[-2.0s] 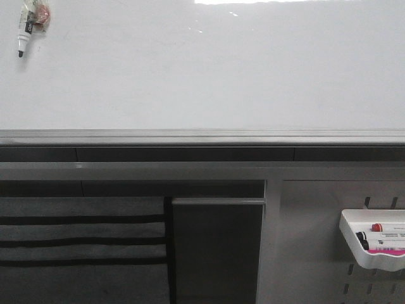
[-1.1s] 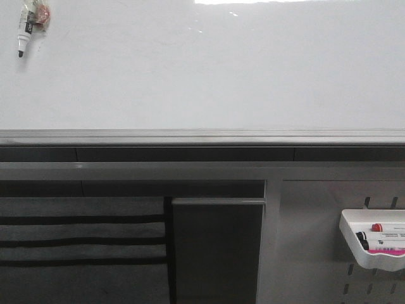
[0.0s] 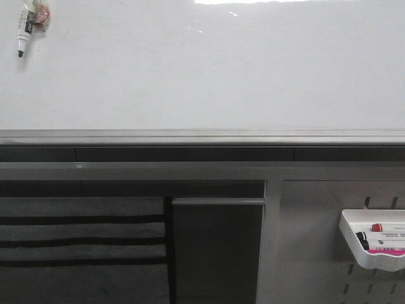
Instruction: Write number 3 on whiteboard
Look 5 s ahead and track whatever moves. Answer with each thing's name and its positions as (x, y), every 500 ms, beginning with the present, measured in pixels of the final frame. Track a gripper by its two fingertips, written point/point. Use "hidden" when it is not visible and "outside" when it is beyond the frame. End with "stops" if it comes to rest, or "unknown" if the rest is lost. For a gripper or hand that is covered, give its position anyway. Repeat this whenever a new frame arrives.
black whiteboard marker with taped red magnet: (31, 10) (31, 10) (31, 10) (31, 10) (31, 10) (31, 10) (32, 8) (32, 3) (47, 4) (65, 6) (74, 6)
left gripper: outside outside outside outside outside (33, 38)/(4, 35) (43, 34)/(10, 30) (32, 27)/(13, 22) (40, 35)/(23, 26) (51, 46)/(35, 34) (55, 51)/(39, 37)
right gripper: outside outside outside outside (375, 20)/(403, 31) (360, 18)/(400, 35) (363, 14)/(401, 30) (369, 6)/(403, 19) outside outside outside

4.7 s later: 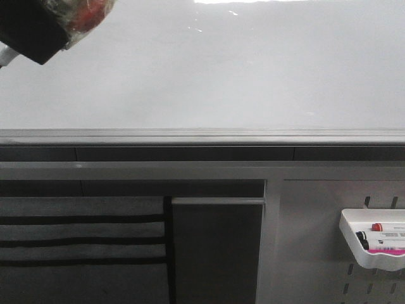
black whiteboard marker with taped red magnet: (73, 6) (74, 6) (75, 6) (157, 5) (286, 5) (315, 9) (253, 7) (233, 9) (232, 5) (232, 2) (249, 18)
right gripper: outside outside outside outside outside (356, 6)/(373, 6) outside (246, 0)/(254, 1) outside outside (251, 11)/(264, 13)

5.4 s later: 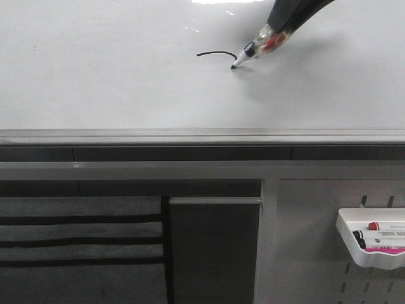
black whiteboard marker with taped red magnet: (273, 36) (277, 71) (260, 43) (243, 15) (237, 2) (236, 1) (202, 0) (111, 8) (47, 28) (52, 46) (53, 50)
left gripper: outside outside outside (178, 43)/(161, 22) (207, 38)/(189, 19) (220, 32)/(201, 17) (195, 24)/(178, 12) (114, 31)/(102, 18) (49, 63)/(41, 44) (56, 83)/(49, 64) (46, 57)/(12, 53)
right gripper: (273, 27)/(288, 30) (275, 62)/(290, 66) outside outside outside outside outside outside outside outside outside

